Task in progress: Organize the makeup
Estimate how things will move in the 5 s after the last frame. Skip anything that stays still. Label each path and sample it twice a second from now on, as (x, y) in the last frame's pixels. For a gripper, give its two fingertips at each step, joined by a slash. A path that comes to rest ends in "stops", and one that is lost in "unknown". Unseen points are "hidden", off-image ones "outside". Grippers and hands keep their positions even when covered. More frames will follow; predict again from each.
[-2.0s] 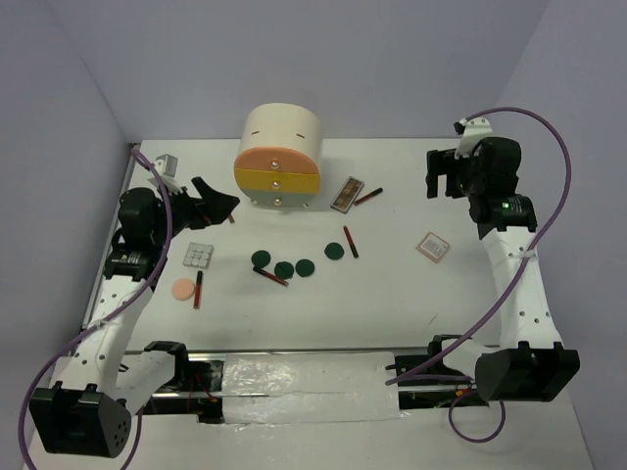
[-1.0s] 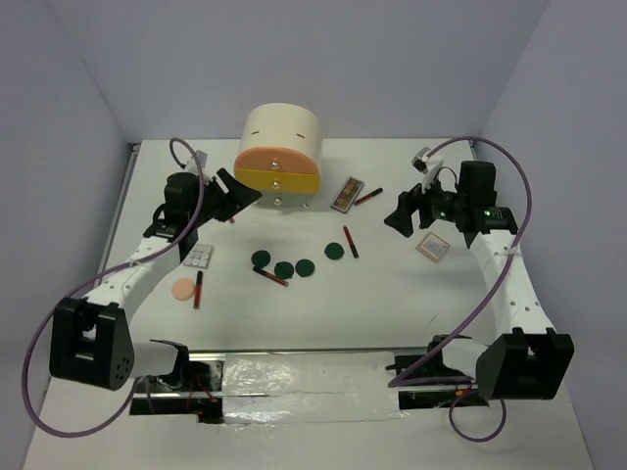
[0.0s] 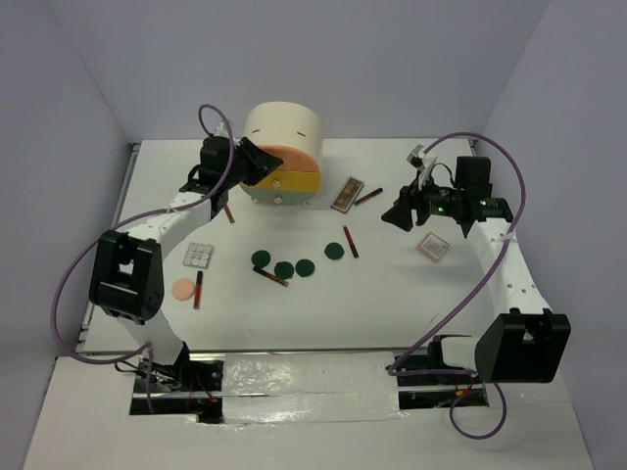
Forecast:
orange drawer: (278, 157) (277, 162) (273, 178) stops
square pink compact palette: (433, 247) (433, 247) (433, 247) (433, 247) (433, 247) (433, 247) (435, 246) (429, 237) (369, 202) (306, 150) (276, 157)
robot's left gripper: (275, 165)/(280, 160) (274, 172)/(279, 168) (267, 198)/(272, 194) (263, 200)/(277, 189) (257, 203)/(274, 193) (240, 210)/(261, 201) (207, 234)/(229, 221) (197, 240)/(221, 227) (189, 250)/(214, 235) (183, 253)/(208, 237) (179, 260)/(204, 244)
robot's right gripper: (382, 216)/(393, 203) (382, 219)/(395, 206) (385, 221)/(400, 207) (389, 227)/(409, 211) (408, 238)/(433, 222) (423, 251)/(440, 230) (425, 256)/(440, 236) (429, 250)/(441, 234) (379, 218)/(389, 199) (297, 155)/(307, 129) (274, 171)/(282, 146)

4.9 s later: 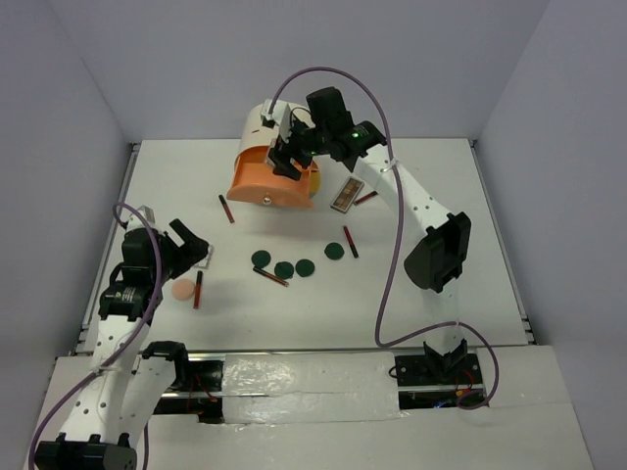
square pink compact palette: (275, 157) (278, 160) (283, 179) stops
clear palette with white pans: (198, 255) (198, 255) (198, 255) (198, 255) (198, 255) (196, 250) (195, 246) (198, 211) (223, 158) (260, 161) (266, 164)
robot's left gripper: (180, 259)/(205, 242) (179, 261)/(204, 245) (181, 261)/(204, 245) (181, 262)/(209, 249) (180, 252)/(210, 247) (186, 256)/(215, 254) (188, 254)/(212, 252) (180, 210)/(205, 204) (213, 152)/(236, 147) (248, 160)/(272, 156) (257, 168)/(282, 164)
robot's right gripper: (274, 170)/(283, 145) (274, 172)/(283, 145) (273, 174)/(282, 144) (291, 173)/(298, 139) (324, 183)/(335, 156) (330, 180)/(343, 153) (334, 184)/(346, 157) (345, 190)/(359, 164) (353, 186)/(357, 180) (359, 188)/(364, 180) (359, 189)/(368, 177)

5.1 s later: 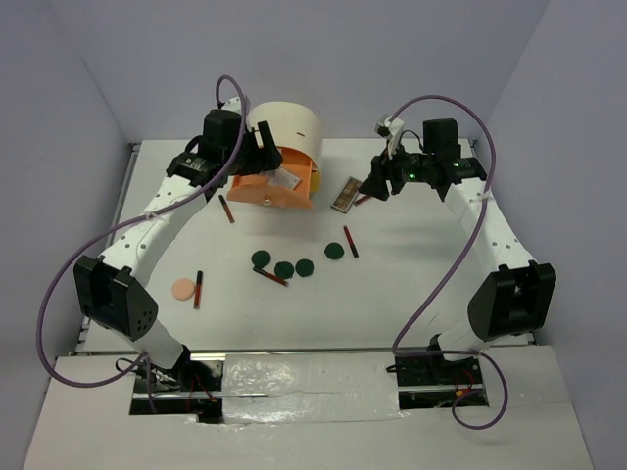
clear palette with white pans: (268, 165) (263, 178) (253, 180) stops
long brown eyeshadow palette: (347, 195) (347, 195) (347, 195) (347, 195) (347, 195) (347, 195) (348, 196) (349, 184) (344, 141) (286, 150) (278, 166)
red lip gloss with black cap: (368, 197) (368, 197) (368, 197) (368, 197) (369, 197) (373, 202) (377, 207) (378, 209) (377, 208) (374, 205) (372, 203)
robot's left gripper: (255, 162)/(281, 158) (253, 159)/(280, 154) (229, 166)/(233, 165) (193, 232)/(208, 225) (191, 240)/(205, 232) (191, 241)/(206, 232) (190, 244)/(204, 235) (191, 248)/(204, 239) (195, 249)/(208, 240) (207, 248)/(220, 241) (210, 248)/(223, 240)
robot's right gripper: (359, 189)/(369, 177) (359, 191)/(369, 178) (352, 184)/(377, 181) (337, 181)/(365, 181) (339, 189)/(366, 192) (339, 189)/(365, 192) (343, 190)/(361, 192) (346, 181)/(362, 185) (338, 123)/(354, 118) (277, 157)/(284, 135) (267, 170)/(273, 148)

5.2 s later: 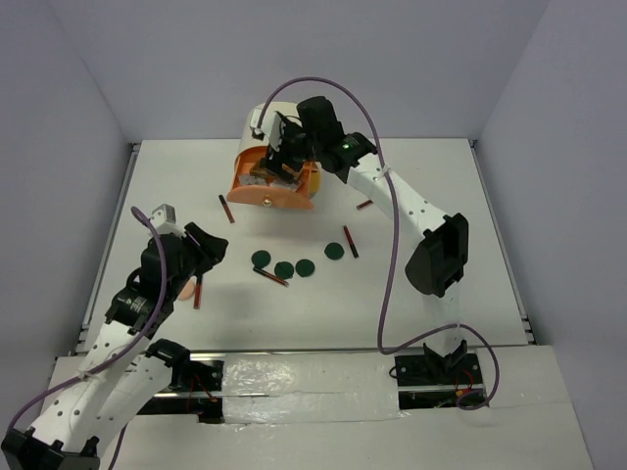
orange drawer: (272, 178) (272, 178) (272, 178) (272, 178) (272, 178) (272, 178) (272, 178) (275, 174) (277, 166) (278, 159) (277, 155)
red lip gloss with black cap: (371, 202) (368, 197) (364, 192) (359, 187) (361, 188) (367, 193) (373, 199) (377, 203) stops
robot's left gripper: (213, 247)/(226, 240) (221, 245)/(234, 238) (226, 242)/(238, 235) (227, 242)/(240, 236) (228, 241)/(241, 235) (232, 240)/(245, 233) (263, 223)/(272, 220) (266, 194)/(277, 192) (264, 170)/(276, 167) (260, 160)/(272, 156) (261, 156)/(273, 153)
robot's right gripper: (267, 171)/(275, 142) (346, 108)/(346, 108) (342, 160)/(342, 160) (344, 159)/(344, 159) (350, 182)/(350, 182) (350, 183)/(350, 183) (358, 174)/(358, 174) (371, 166)/(373, 165) (377, 174)/(384, 171) (385, 181)/(394, 177) (385, 181)/(394, 178)

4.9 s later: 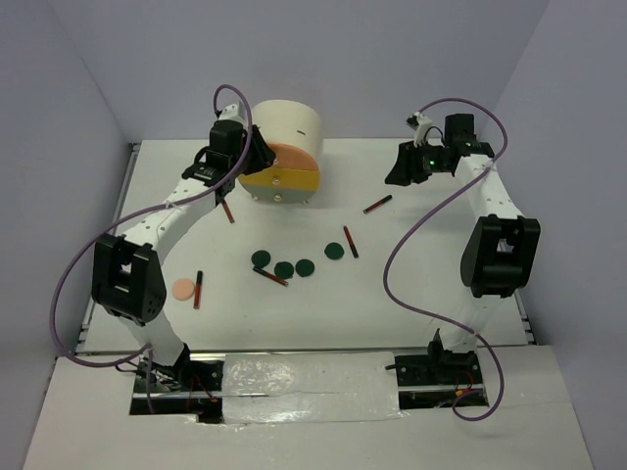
yellow drawer: (278, 177) (277, 177) (277, 177) (278, 177) (277, 178) (274, 183) (269, 191) stops
robot's left gripper: (261, 157)/(273, 153) (251, 171)/(272, 165) (261, 191)/(278, 185) (268, 183)/(283, 179) (272, 180)/(280, 178) (268, 194)/(274, 193) (256, 210)/(274, 205) (243, 205)/(268, 201) (210, 232)/(237, 224) (198, 249)/(225, 237) (195, 253)/(222, 240)
robot's right gripper: (386, 181)/(394, 177) (385, 181)/(394, 178) (383, 183)/(394, 180) (383, 183)/(394, 180) (383, 183)/(394, 180) (382, 192)/(392, 189) (381, 196)/(395, 194) (377, 193)/(402, 195) (370, 190)/(397, 195) (370, 196)/(394, 202) (369, 202)/(385, 205)

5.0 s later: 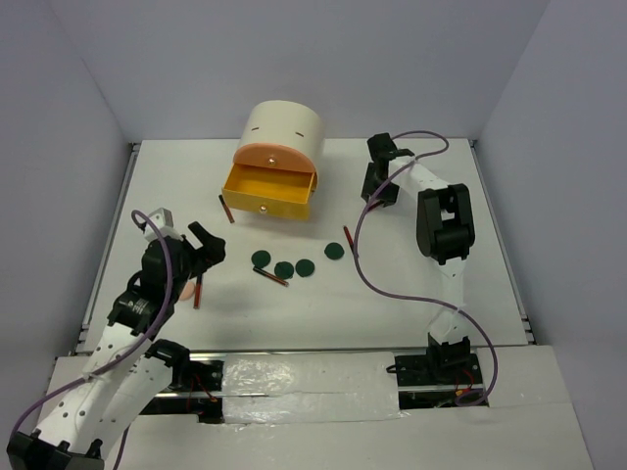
red lip gloss with black cap: (377, 204) (374, 202) (359, 187) (315, 166) (273, 174) (279, 179) hidden hidden (279, 171) stops
orange-red lip gloss with black cap: (226, 209) (226, 209) (226, 209) (226, 209) (226, 209) (226, 209) (226, 209) (226, 209) (224, 211) (214, 224) (210, 241)
robot's left gripper: (195, 253)/(222, 240) (194, 254)/(221, 241) (198, 255)/(224, 240) (200, 255)/(222, 242) (196, 252)/(210, 241) (204, 221)/(220, 207) (205, 200)/(220, 187) (213, 208)/(228, 198) (215, 208)/(229, 202) (211, 216)/(215, 215) (206, 228)/(209, 226)
robot's right gripper: (369, 202)/(385, 205) (374, 203)/(377, 204) (366, 178)/(369, 177) (298, 180)/(298, 176) (279, 181)/(280, 170) (302, 168)/(308, 154) (346, 181)/(352, 172) (358, 181)/(365, 174) (362, 185)/(369, 178) (360, 196)/(369, 186) (362, 222)/(367, 217)

